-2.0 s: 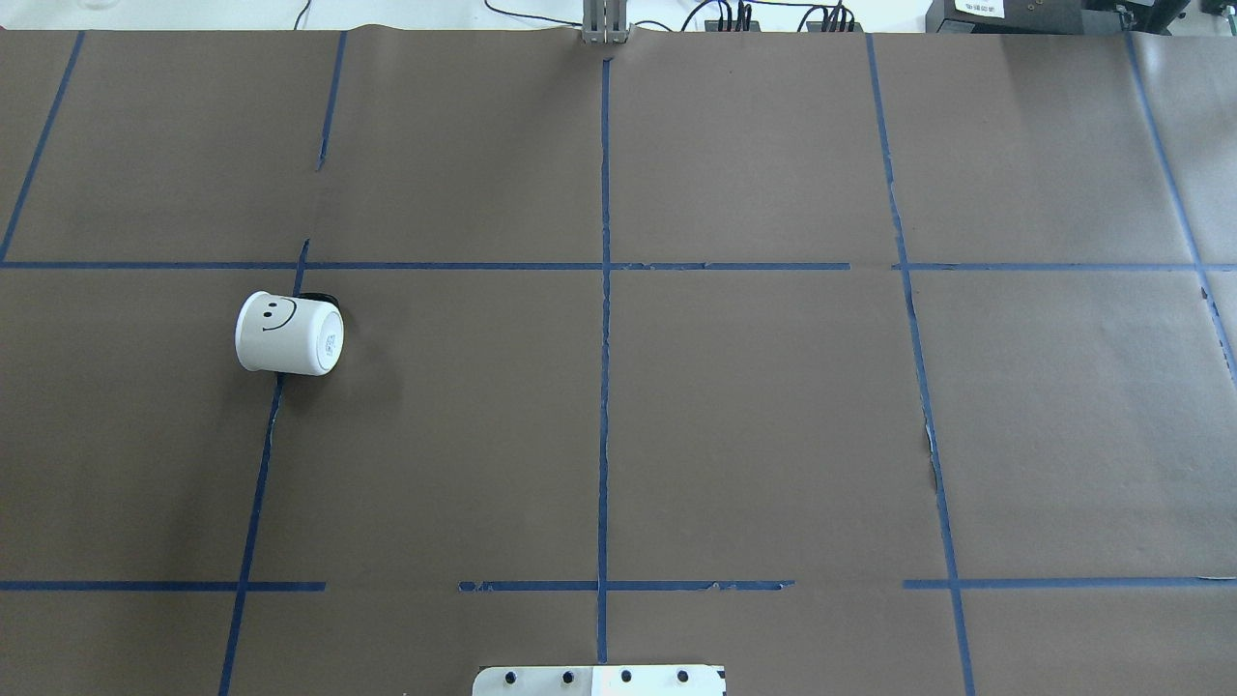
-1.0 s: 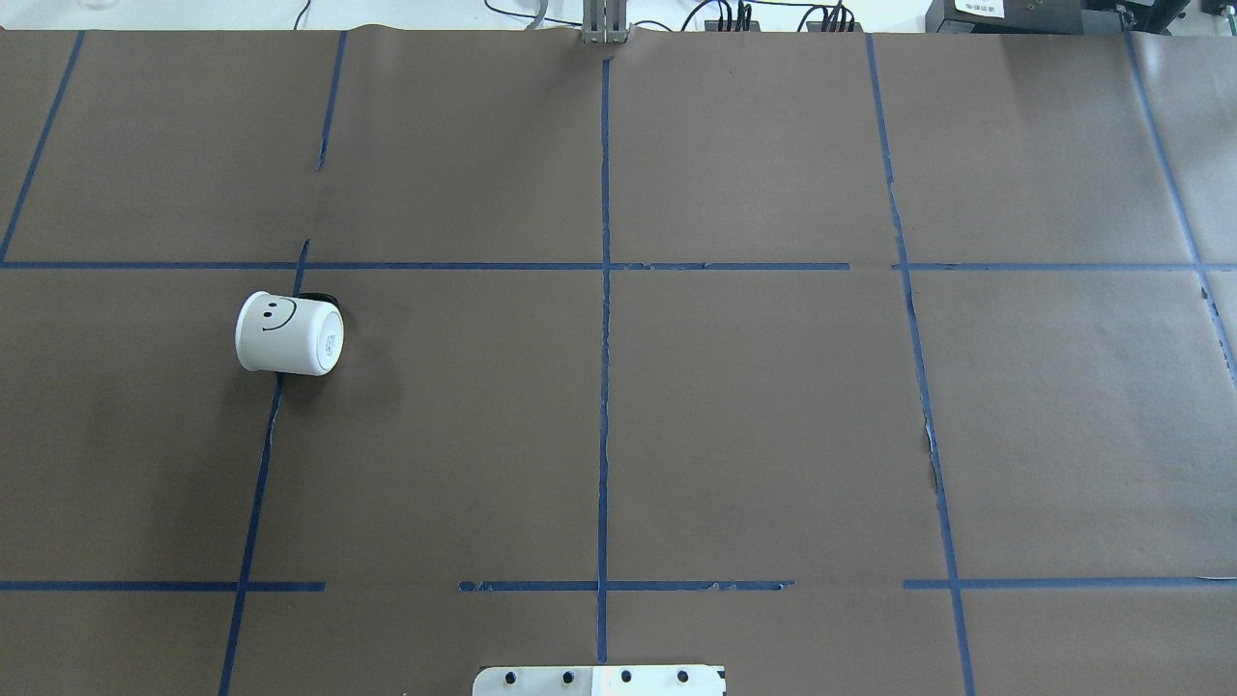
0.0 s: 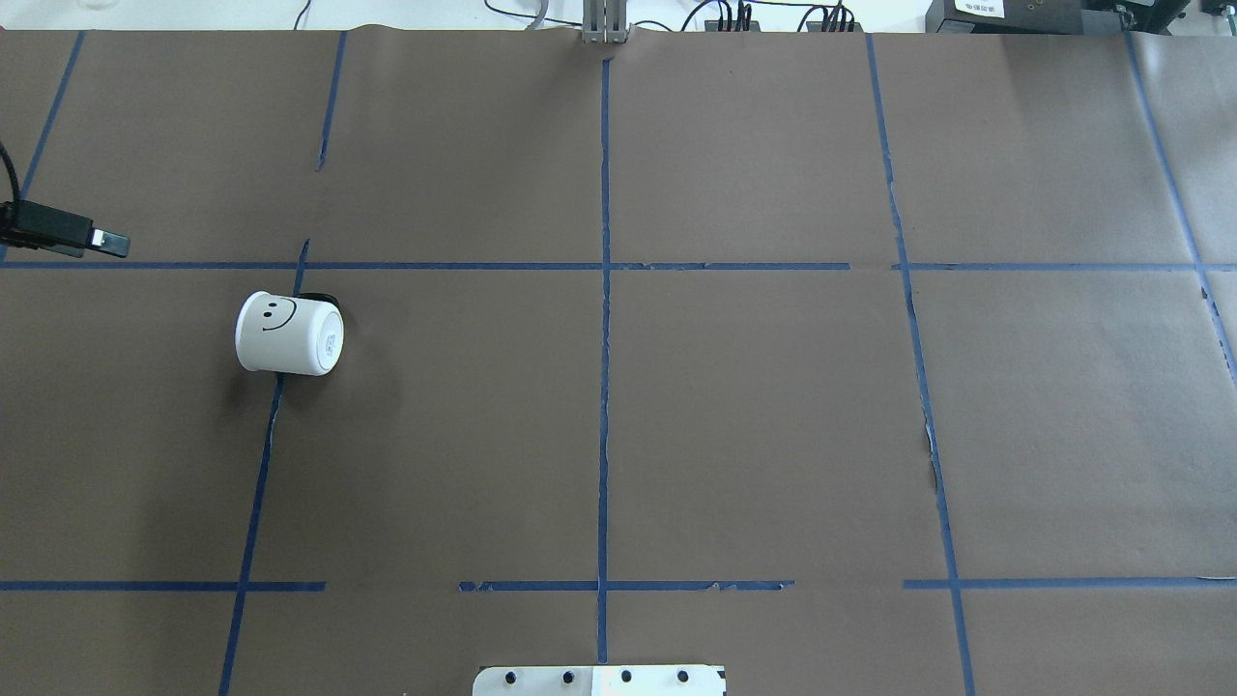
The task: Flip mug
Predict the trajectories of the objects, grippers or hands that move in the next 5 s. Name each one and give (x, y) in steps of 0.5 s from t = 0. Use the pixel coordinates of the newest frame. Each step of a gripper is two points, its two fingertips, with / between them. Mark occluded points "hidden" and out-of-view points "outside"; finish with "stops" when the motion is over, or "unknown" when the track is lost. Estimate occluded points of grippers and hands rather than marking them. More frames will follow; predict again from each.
white smiley mug: (290, 333) (290, 333) (290, 333) (290, 333) (290, 333) (290, 333) (292, 334) (303, 331) (326, 327) (351, 324) (385, 304)
robot's left gripper: (83, 249)/(125, 250) (149, 267)/(187, 254) (196, 292)/(225, 267) (227, 305)/(249, 276) (244, 315)/(266, 285) (265, 320)/(287, 292) (280, 318)/(297, 297) (295, 310)/(302, 302) (313, 307)/(314, 305) (344, 307)/(346, 305) (385, 275)/(388, 273)

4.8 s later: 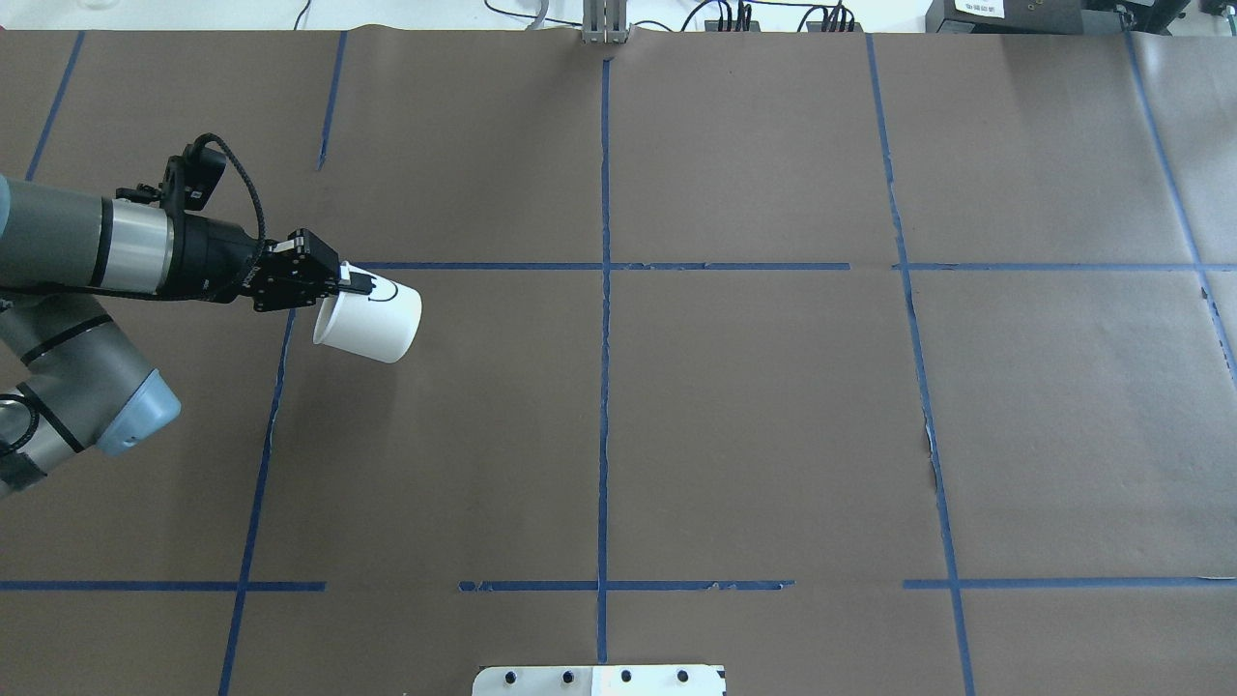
white smiley mug: (367, 315) (422, 286) (505, 271) (536, 290) (566, 309) (593, 327) (599, 343) (606, 358) stops
robot's left gripper: (368, 288)/(370, 286) (430, 248)/(433, 246) (527, 237)/(532, 235) (599, 275)/(604, 274) (620, 311)/(625, 310) (618, 322)/(623, 322) (624, 332)/(629, 332) (630, 342)/(637, 341) (606, 343)/(676, 336) (596, 305)/(675, 300) (510, 254)/(595, 257)

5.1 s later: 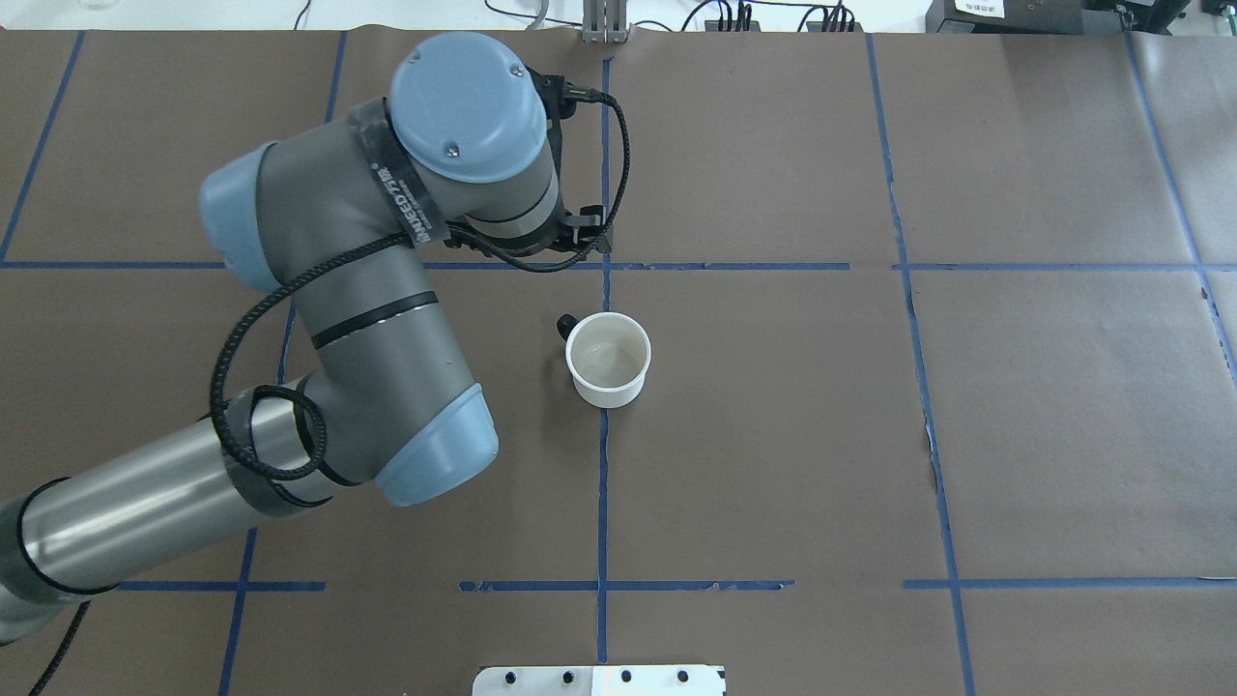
robot's left gripper: (490, 245)/(575, 249) (358, 203)/(445, 218) (177, 156)/(259, 184) (34, 157)/(109, 187) outside outside outside outside outside outside outside

